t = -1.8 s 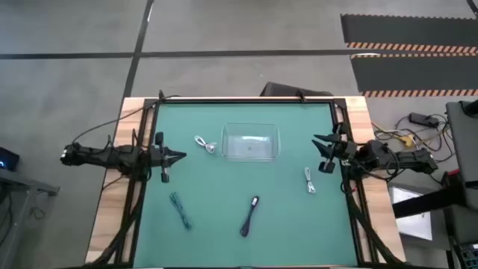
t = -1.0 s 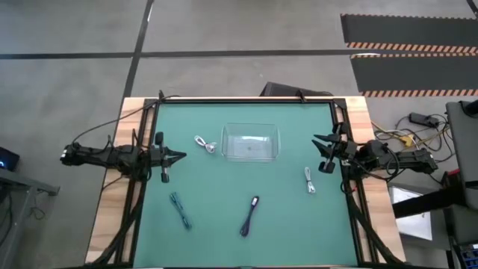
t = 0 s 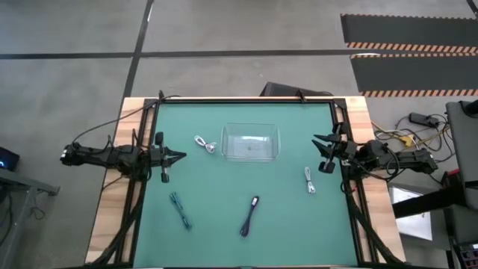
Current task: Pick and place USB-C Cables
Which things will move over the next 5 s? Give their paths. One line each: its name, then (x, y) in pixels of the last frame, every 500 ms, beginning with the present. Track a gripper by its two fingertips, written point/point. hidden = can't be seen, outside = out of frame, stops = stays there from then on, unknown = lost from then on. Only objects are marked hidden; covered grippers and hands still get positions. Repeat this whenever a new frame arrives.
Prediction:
robot's left gripper: (186, 155)/(186, 155) (186, 155)/(186, 155) (186, 155)/(186, 155) (186, 158)/(186, 158) (186, 158)/(186, 158) (184, 153)/(184, 153) (171, 140)/(171, 140) (168, 137)/(168, 137) (171, 139)/(171, 139) stops
robot's right gripper: (307, 142)/(308, 139) (307, 142)/(308, 139) (307, 142)/(308, 139) (307, 142)/(308, 139) (307, 143)/(307, 140) (307, 143)/(307, 140) (309, 140)/(310, 138) (309, 139)/(309, 137) (296, 140)/(296, 137) (283, 144)/(283, 141) (268, 151)/(269, 147)

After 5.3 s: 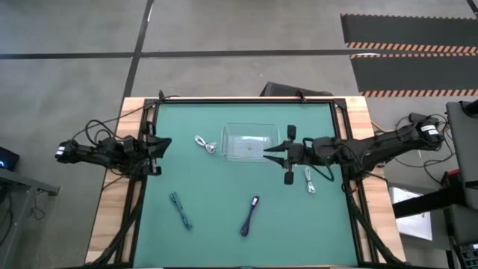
robot's right gripper: (263, 155)/(263, 152) (255, 164)/(255, 161) (248, 177)/(248, 174) (248, 189)/(247, 186) (252, 197)/(250, 194) (255, 205)/(253, 202) (256, 210)/(250, 202) (255, 213)/(248, 207) stops

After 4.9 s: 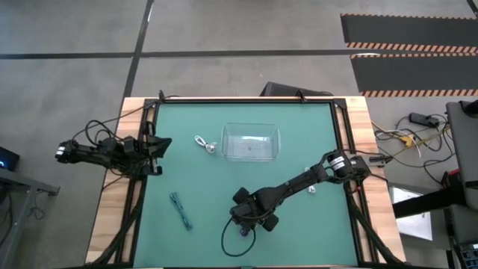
dark purple bundled cable: (249, 217) (249, 216) (248, 216) (247, 214) (244, 210) (240, 202) (234, 179) (238, 155) (243, 140) (246, 135) (248, 136)
robot's right gripper: (253, 216)/(247, 210) (252, 215)/(248, 211) (251, 214)/(249, 212) (250, 213)/(250, 212) (250, 209)/(250, 209) (241, 202)/(241, 202) (231, 181)/(231, 180) (243, 153)/(243, 153) (247, 137)/(247, 137) (249, 134)/(249, 134) (251, 136)/(251, 136)

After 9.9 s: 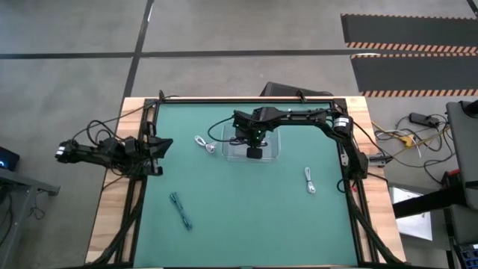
robot's right gripper: (250, 143)/(250, 143) (250, 144)/(250, 143) (250, 144)/(250, 141) (247, 139)/(247, 137) (243, 161)/(243, 159) (247, 184)/(247, 182) (261, 188)/(261, 186) (282, 185)/(283, 184) (303, 181)/(305, 180) (307, 184)/(310, 182) (304, 181)/(311, 177)

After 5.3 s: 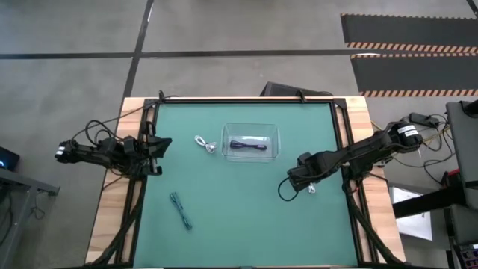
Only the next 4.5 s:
white bundled cable: (309, 181) (309, 181) (309, 181) (309, 180) (308, 178) (295, 179) (279, 181) (268, 180) (266, 170) (271, 157)
robot's left gripper: (172, 140)/(172, 140) (172, 140)/(172, 140) (172, 140)/(172, 140) (172, 140)/(172, 140) (168, 137)/(168, 137) (168, 134)/(168, 134) (183, 135)/(183, 135) (210, 143)/(210, 143) (231, 150)/(231, 150) (244, 154)/(244, 154)
robot's right gripper: (305, 181)/(312, 178) (305, 182)/(311, 179) (305, 183)/(310, 180) (306, 181)/(307, 180) (305, 179)/(306, 178) (298, 187)/(299, 186) (276, 188)/(277, 187) (262, 183)/(262, 181) (262, 174)/(262, 172) (267, 158)/(267, 156)

